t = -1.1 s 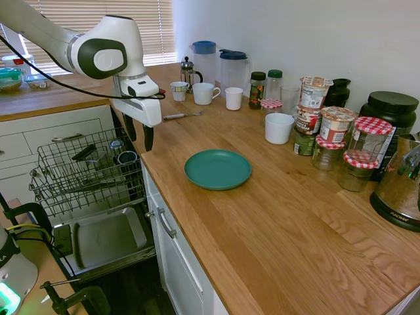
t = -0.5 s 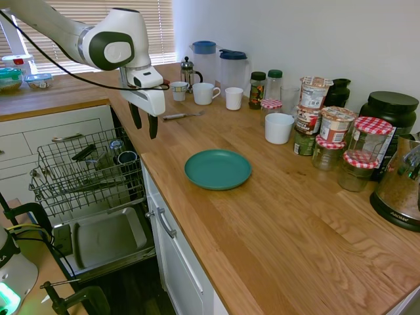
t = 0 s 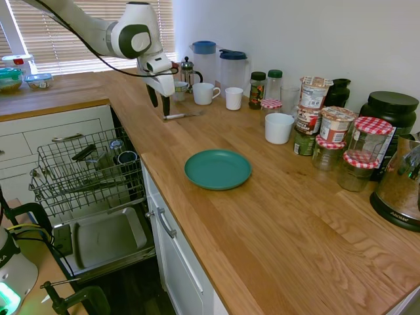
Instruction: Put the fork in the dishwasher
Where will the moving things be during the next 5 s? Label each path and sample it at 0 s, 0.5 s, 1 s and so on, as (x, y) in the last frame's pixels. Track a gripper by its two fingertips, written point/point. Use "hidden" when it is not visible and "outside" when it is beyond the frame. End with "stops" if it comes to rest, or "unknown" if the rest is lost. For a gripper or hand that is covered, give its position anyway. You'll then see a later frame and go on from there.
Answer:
metal fork with white handle: (183, 116) (183, 116) (183, 116) (183, 116) (183, 116) (183, 116) (183, 116) (185, 115) (178, 108) (146, 98) (118, 112)
robot gripper: (156, 108)/(167, 116) (172, 105)/(180, 113) (182, 108)/(188, 116) (182, 112)/(186, 120) (183, 113)/(186, 121) (184, 114)/(187, 120) (186, 115)/(187, 119) (187, 115)/(189, 117) (180, 107)/(181, 109) (149, 98)/(151, 100) (119, 113)/(121, 115)

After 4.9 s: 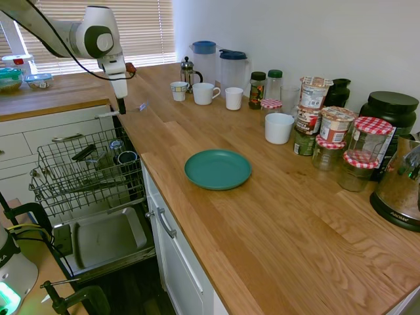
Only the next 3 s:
metal fork with white handle: (121, 112) (99, 117) (76, 140) (74, 162) (82, 176) (87, 179) (88, 180)
robot gripper: (122, 112)/(123, 114) (102, 117)/(103, 119) (78, 141)/(79, 143) (77, 161)/(78, 164) (84, 175)/(86, 177) (90, 178)/(91, 181) (91, 176)/(94, 182)

